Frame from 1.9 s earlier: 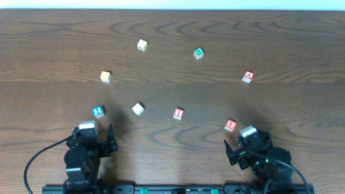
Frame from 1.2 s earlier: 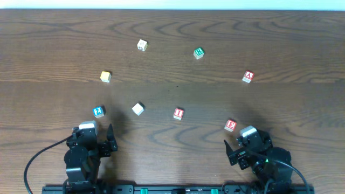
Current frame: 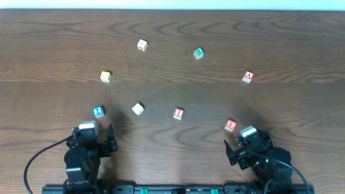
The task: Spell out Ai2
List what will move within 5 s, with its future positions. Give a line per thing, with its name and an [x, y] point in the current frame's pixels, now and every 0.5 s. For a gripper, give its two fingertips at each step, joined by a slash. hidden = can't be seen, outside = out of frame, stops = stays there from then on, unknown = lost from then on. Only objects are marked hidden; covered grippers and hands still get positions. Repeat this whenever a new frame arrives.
robot's right gripper: [226, 141]/[250, 128] [216, 135]/[239, 122] [215, 131]/[222, 122] [184, 113]/[201, 112] [163, 121]/[190, 119] [169, 119]/[192, 121] [172, 116]/[186, 118] [177, 115]/[185, 116] [178, 112]/[184, 112] [177, 79]/[184, 79] [174, 86]/[180, 86]

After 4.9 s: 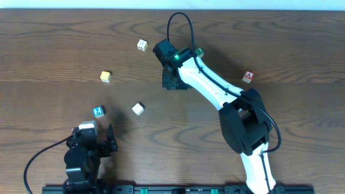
robot's right gripper: [174, 85]/[180, 86] [173, 84]/[179, 84] [178, 85]/[184, 86] [177, 85]/[183, 85] [175, 86]/[184, 86] [169, 77]/[186, 77] [244, 41]/[273, 46] [245, 67]/[268, 76] [233, 64]/[254, 73] [240, 69]/[259, 78] [240, 75]/[253, 81]

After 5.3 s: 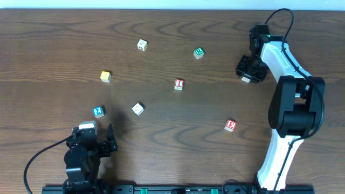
red letter A block: [247, 77] [246, 77] hidden hidden hidden [167, 83] stops
robot's right gripper: [242, 76]/[250, 80] [243, 77]/[249, 80] [201, 48]/[207, 49] [161, 81]/[167, 82] [164, 83]/[170, 84] [164, 86]/[170, 86] [164, 86]/[171, 86] [162, 86]/[172, 87] [162, 65]/[176, 67] [174, 35]/[191, 33] [185, 68]/[204, 61]

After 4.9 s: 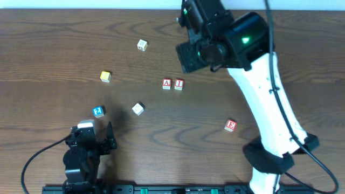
robot's left gripper: [82, 127]/[109, 124] [101, 120]/[124, 120] [76, 101]/[104, 95] [93, 95]/[117, 94] [86, 112]/[111, 107] [87, 121]/[111, 114] [86, 119]/[109, 111] [90, 117]/[105, 111] [94, 115]/[101, 113] [94, 116]/[100, 113] [138, 61]/[144, 61]
robot's right gripper: [181, 59]/[200, 52] [214, 103]/[245, 92] [214, 96]/[244, 86] [212, 90]/[243, 81] [207, 83]/[237, 74] [206, 83]/[235, 74] [206, 83]/[236, 74] [206, 83]/[236, 74] [206, 83]/[235, 74] [206, 82]/[236, 73] [254, 61]/[290, 60]

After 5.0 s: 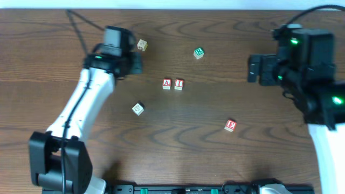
robot's left gripper: [132, 62]/[138, 62] [189, 77]/[195, 79] [191, 84]/[197, 85] [189, 87]/[195, 88] [187, 87]/[193, 87] [187, 86]/[194, 87] [187, 86]/[195, 87] [188, 81]/[197, 82] [173, 49]/[182, 50] [134, 63]/[141, 61] [149, 74]/[149, 74]
robot's right gripper: [251, 61]/[287, 60] [275, 88]/[318, 90] [275, 92]/[316, 95] [275, 93]/[316, 96] [275, 93]/[316, 96] [275, 93]/[316, 96] [275, 93]/[316, 96] [275, 92]/[316, 95] [264, 75]/[296, 77] [243, 75]/[264, 77] [215, 85]/[215, 85]

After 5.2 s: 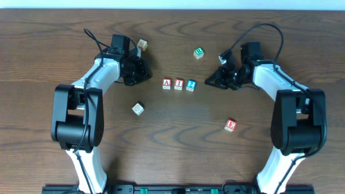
robot's left gripper: [150, 76]/[150, 76] [155, 77]/[155, 77] [159, 79]/[160, 79] [162, 80]/[163, 80] [162, 81]/[162, 81] [165, 82]/[165, 82] [163, 85]/[163, 84] [161, 90]/[161, 90] [165, 95]/[165, 95] [168, 92]/[169, 92] [171, 92]/[172, 92]
robot's right gripper: [206, 82]/[206, 82] [201, 82]/[201, 82] [196, 85]/[196, 85] [195, 85]/[195, 85] stops

